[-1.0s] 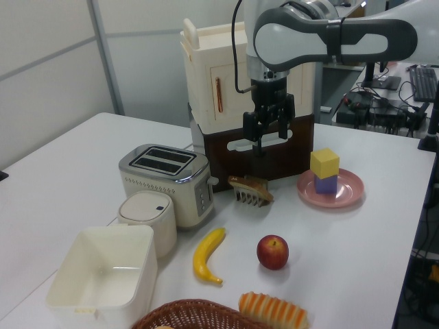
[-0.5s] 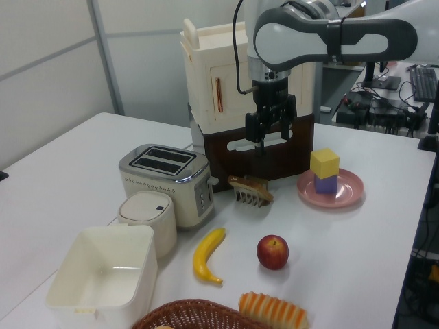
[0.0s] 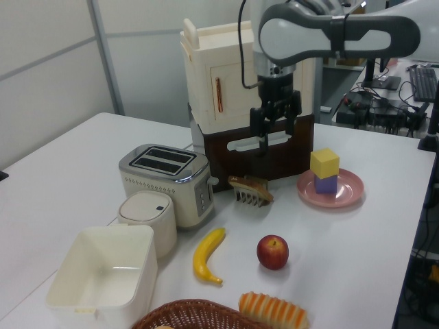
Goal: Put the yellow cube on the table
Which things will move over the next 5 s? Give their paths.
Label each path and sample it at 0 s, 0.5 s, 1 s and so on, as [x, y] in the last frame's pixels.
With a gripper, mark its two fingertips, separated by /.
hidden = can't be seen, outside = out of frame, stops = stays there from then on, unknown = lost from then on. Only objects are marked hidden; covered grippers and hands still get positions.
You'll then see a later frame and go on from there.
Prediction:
yellow cube: [324, 163] [324, 163] [324, 163] [324, 163] [324, 163] [324, 163] [324, 163] [324, 163] [324, 163] [324, 163] [314, 164]
gripper: [290, 134]/[266, 148] [320, 114]/[292, 124] [321, 125]/[293, 131] [331, 133]/[303, 139] [345, 138]/[318, 144] [344, 146]/[317, 153] [343, 146]/[316, 153] [341, 152]/[314, 160] [339, 155]/[313, 164] [334, 158]/[319, 164] [325, 157]/[310, 163]

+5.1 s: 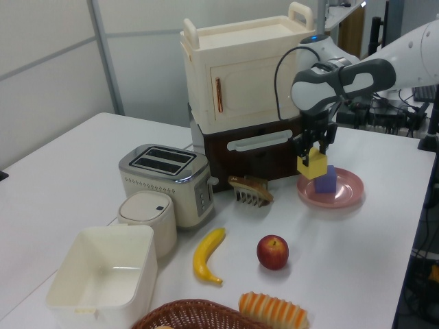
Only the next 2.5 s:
yellow cube: [312, 164] [282, 181] [275, 213] [274, 220] stops
gripper: [322, 158]/[307, 164] [292, 174]/[279, 182] [286, 177]/[267, 190] [287, 172]/[265, 188] [275, 145]/[252, 162] [284, 127]/[260, 143]

